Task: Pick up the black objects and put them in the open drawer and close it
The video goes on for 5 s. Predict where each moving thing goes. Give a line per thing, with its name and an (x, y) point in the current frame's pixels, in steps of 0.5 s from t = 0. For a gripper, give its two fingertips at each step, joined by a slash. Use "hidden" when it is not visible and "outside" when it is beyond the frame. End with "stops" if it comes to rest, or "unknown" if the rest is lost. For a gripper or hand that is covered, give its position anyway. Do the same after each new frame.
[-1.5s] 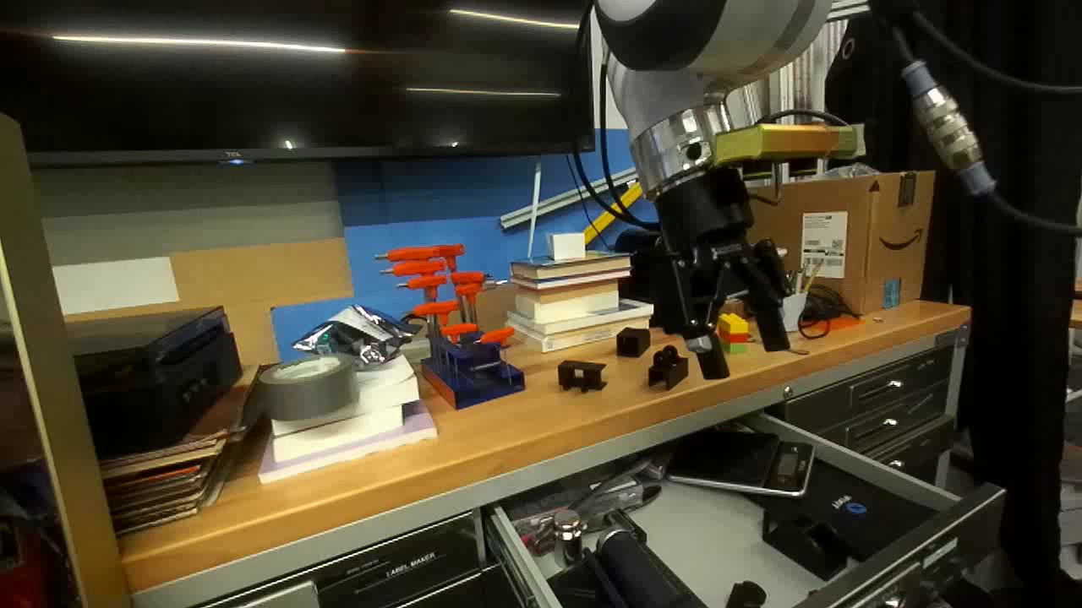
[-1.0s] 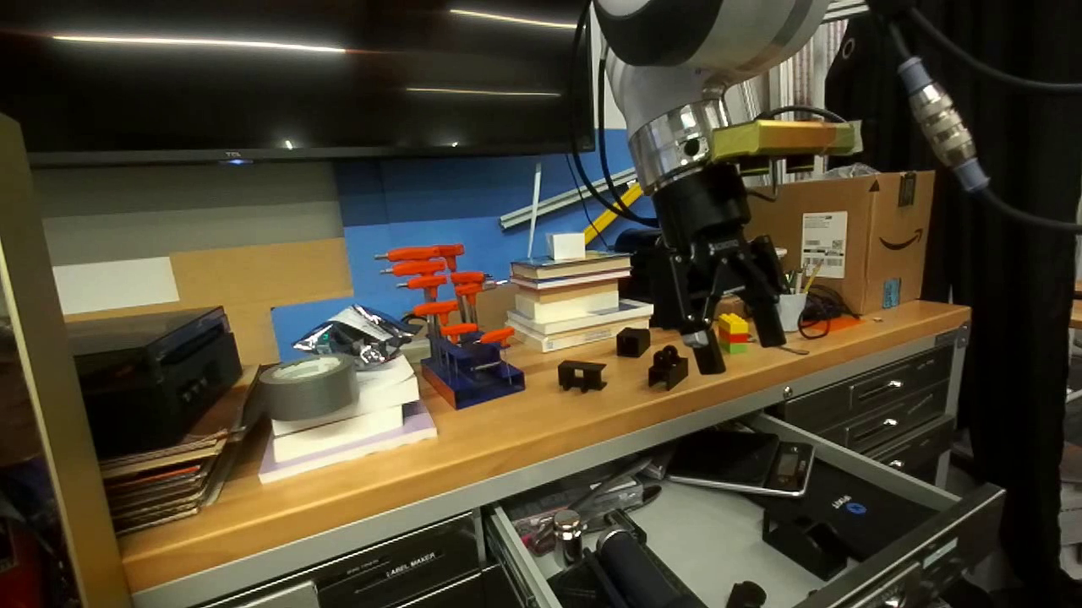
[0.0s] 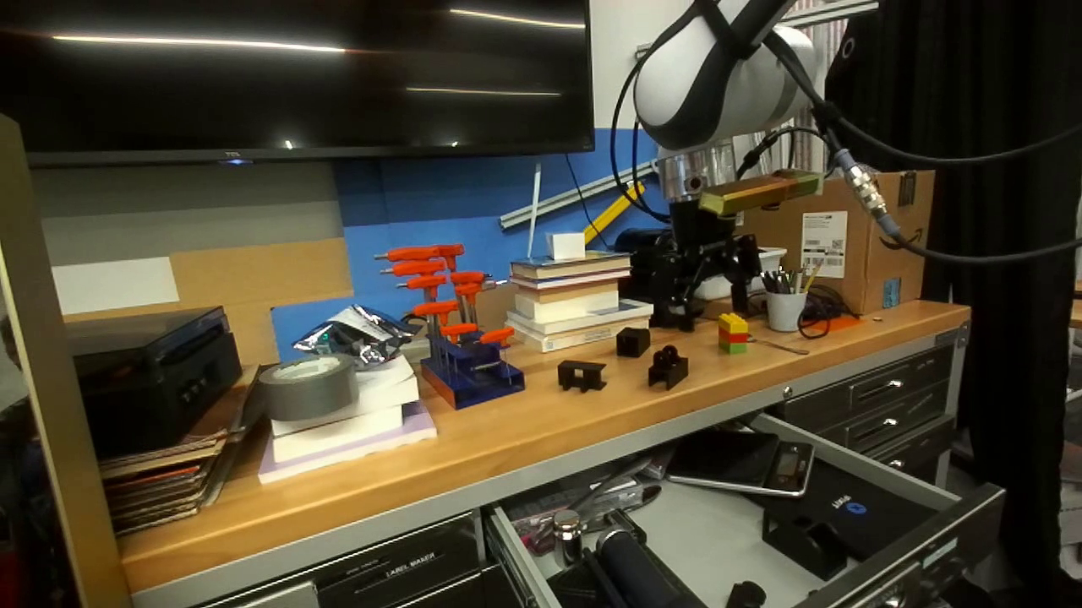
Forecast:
black cube-shaped block: (632, 341) (632, 341) (632, 341) (632, 341) (632, 341) (633, 341) (637, 331) (642, 321) (648, 311) (668, 303) (693, 316)
gripper: (740, 312)/(691, 331) (710, 298)/(662, 308) (672, 323)/(625, 324) (653, 333)/(608, 330) (657, 336)/(613, 332) (661, 344)/(617, 340) (657, 355)/(628, 355) (658, 353)/(635, 355) (668, 318)/(644, 321) (696, 296)/(671, 300) (714, 322)/(687, 324)

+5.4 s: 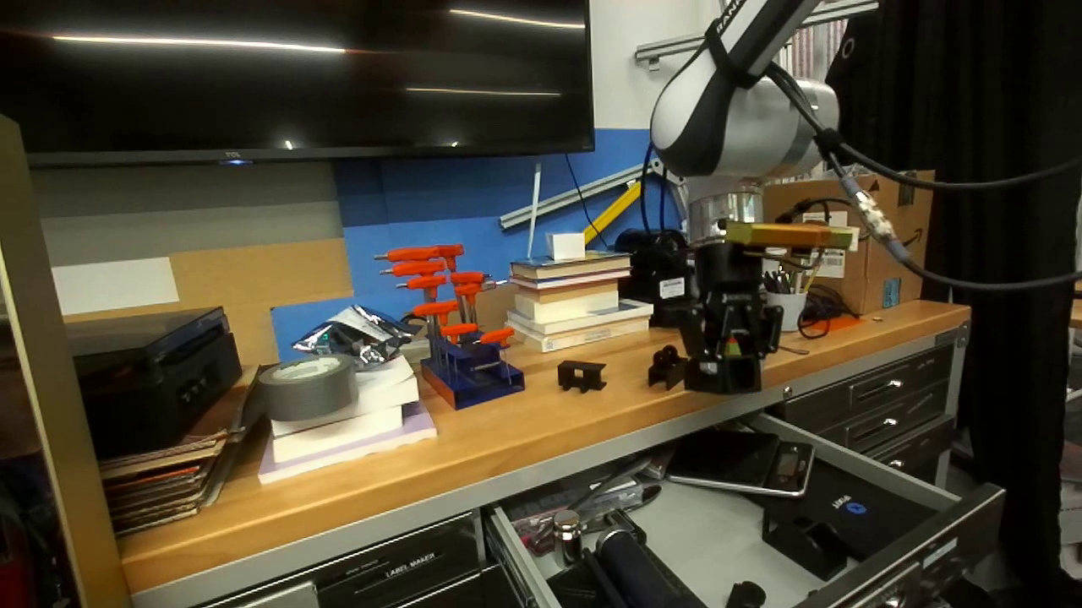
black cube-shaped block: (724, 372) (743, 473) (760, 531) (764, 558) stops
gripper: (751, 388)/(721, 391) (778, 495)/(746, 505) (782, 541)/(750, 554) (796, 561)/(756, 574) (803, 523)/(737, 541) (775, 392)/(724, 409) (741, 341)/(710, 360) (718, 351)/(698, 368) (704, 350)/(686, 363) (684, 352)/(666, 363) (677, 353)/(659, 363)

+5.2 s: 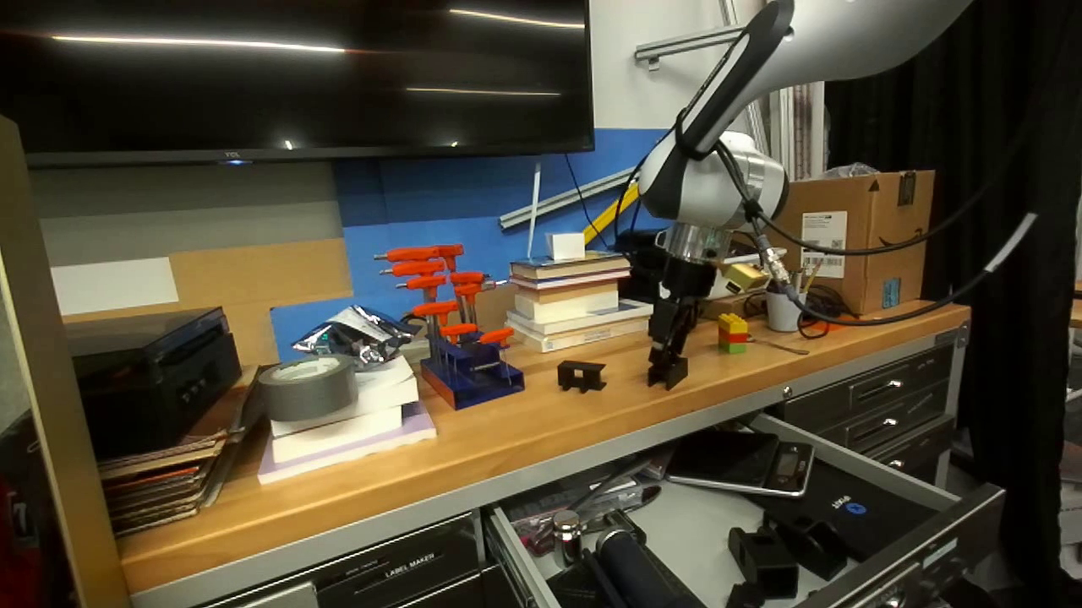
black clamp with knob: (668, 367) (663, 369) (659, 370) (675, 390) (675, 461) (705, 542) (708, 566) stops
gripper: (676, 354)/(658, 364) (662, 359)/(652, 366) (662, 358)/(652, 365) (675, 375)/(662, 384) (674, 444)/(659, 456) (702, 520)/(689, 536) (704, 546)/(693, 563) (694, 538)/(681, 563) (687, 504)/(667, 534) (679, 428)/(654, 449) (648, 383)/(626, 406)

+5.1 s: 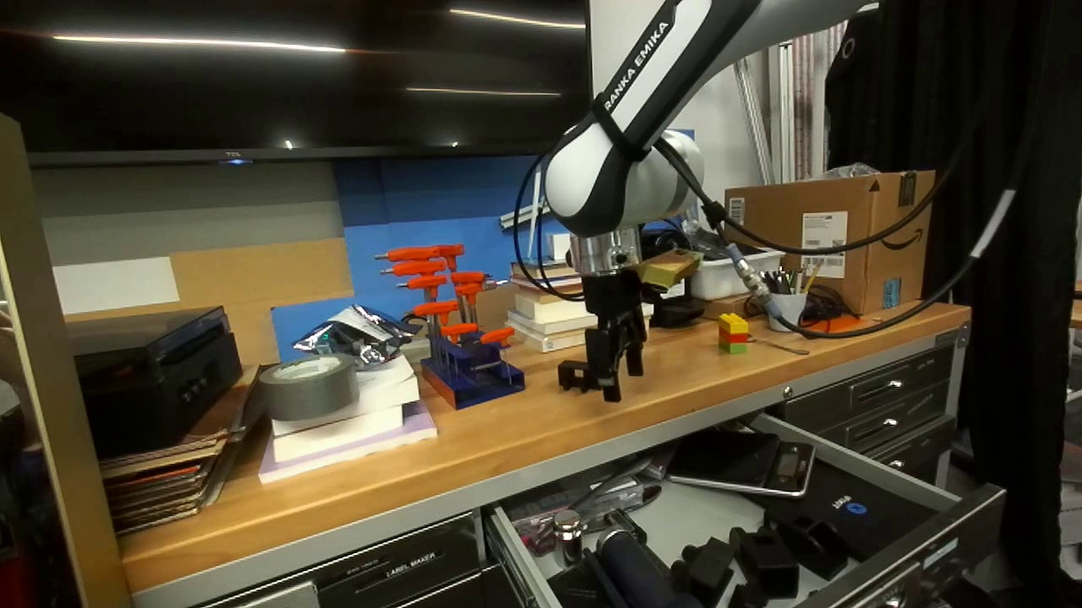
black rectangular bracket: (582, 375) (582, 375) (582, 375) (578, 373) (575, 372) (575, 372) (575, 372) (575, 372) (574, 369) (581, 365) (616, 363)
gripper: (638, 377)/(617, 401) (618, 354)/(599, 380) (608, 347)/(591, 372) (597, 354)/(582, 376) (592, 355)/(577, 374) (595, 358)/(578, 373) (588, 363)/(568, 376) (586, 371)/(564, 384) (581, 376)/(569, 383) (583, 374)/(574, 379) (627, 352)/(616, 357)

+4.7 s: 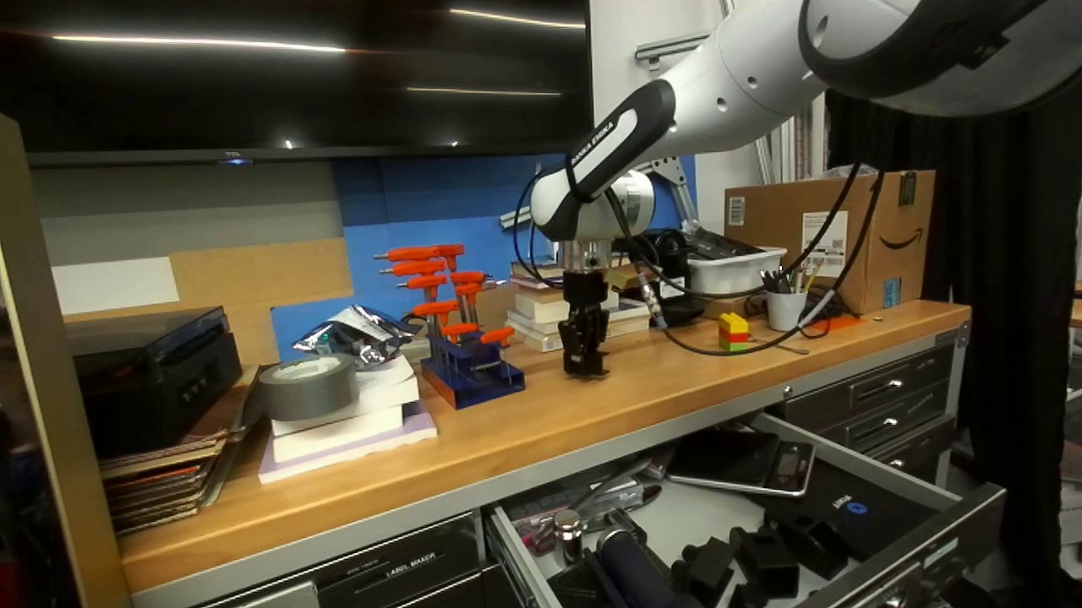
black rectangular bracket: (585, 363) (632, 363) (675, 371) (689, 434) (700, 487) (697, 500) (693, 508) stops
gripper: (592, 369)/(583, 375) (646, 346)/(634, 352) (688, 381)/(672, 388) (722, 450)/(703, 458) (714, 488)/(694, 497) (701, 502)/(684, 512) (704, 499)/(674, 520) (732, 486)/(685, 508) (812, 472)/(741, 487) (907, 537)/(804, 542) outside

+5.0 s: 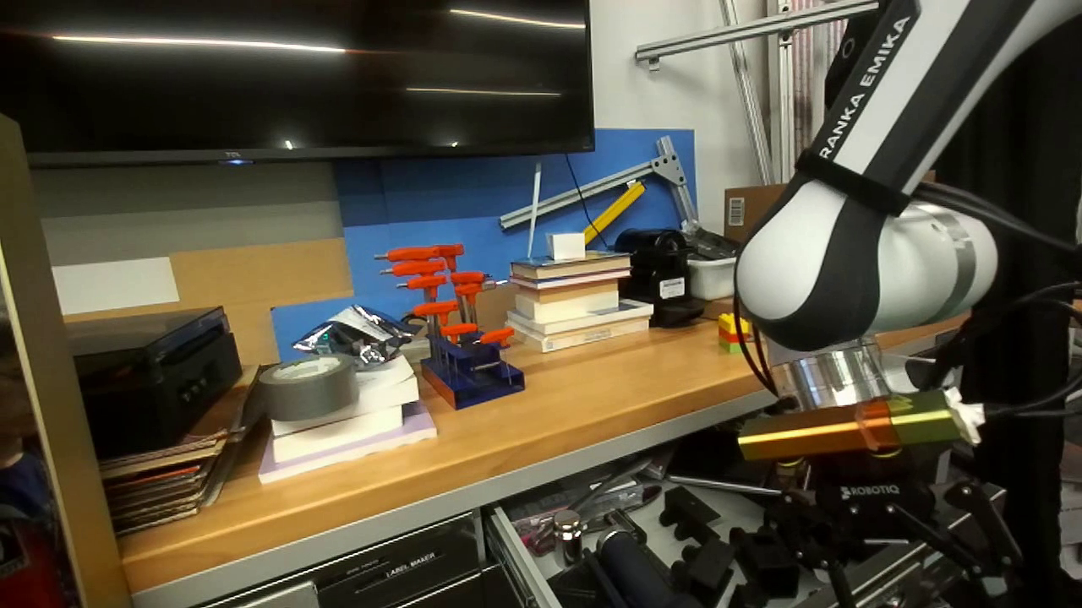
black cube-shaped block: (764, 562) (764, 562) (730, 536) (689, 504) hidden hidden hidden hidden hidden hidden hidden
black clamp with knob: (703, 571) (703, 571) (675, 543) (640, 512) hidden hidden hidden hidden hidden hidden hidden
black rectangular bracket: (690, 515) (690, 515) (665, 494) (633, 471) hidden hidden hidden hidden hidden hidden hidden
grey metal drawer with black front: (744, 537) (744, 537) (717, 530) (684, 522) (653, 513) (642, 508) (634, 503) stops
gripper: outside outside outside (834, 600)/(748, 558) (764, 556)/(696, 519) (714, 525)/(657, 491) (705, 532)/(650, 499) (716, 538)/(657, 508) (786, 511)/(715, 506) (837, 405)/(764, 423) (967, 325)/(879, 351)

